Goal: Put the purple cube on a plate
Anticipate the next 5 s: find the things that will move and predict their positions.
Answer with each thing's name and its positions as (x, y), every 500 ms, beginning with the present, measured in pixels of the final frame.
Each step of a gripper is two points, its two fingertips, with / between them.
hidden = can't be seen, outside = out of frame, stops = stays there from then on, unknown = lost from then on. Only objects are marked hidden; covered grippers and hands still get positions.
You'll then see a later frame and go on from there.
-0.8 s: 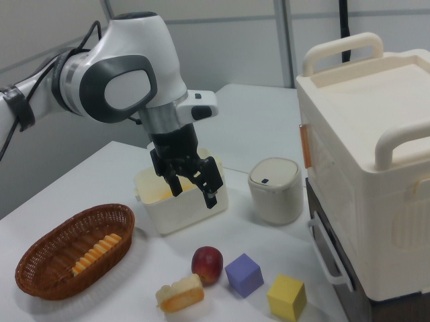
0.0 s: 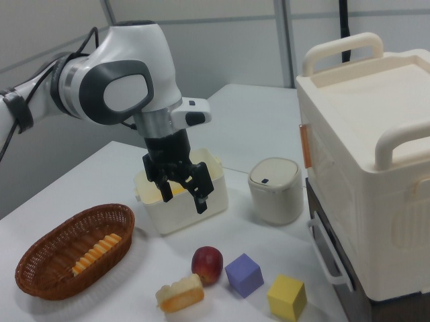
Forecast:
purple cube: (244, 275) (244, 275) (244, 275) (244, 275) (244, 275) (245, 276) (245, 276) (258, 297) (271, 317) hidden hidden
gripper: (201, 210)/(170, 200) (213, 227)/(186, 214) (236, 253)/(211, 238) (249, 279)/(225, 261) (251, 283)/(226, 266) (254, 284)/(233, 268) (253, 282)/(238, 272) (250, 291)/(232, 280) outside/(258, 318) outside outside

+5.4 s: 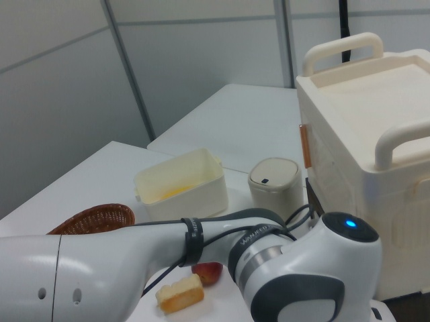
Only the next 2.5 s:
gripper: outside outside outside (280, 311)/(249, 286) (230, 244)/(205, 228) (181, 203)/(156, 191)

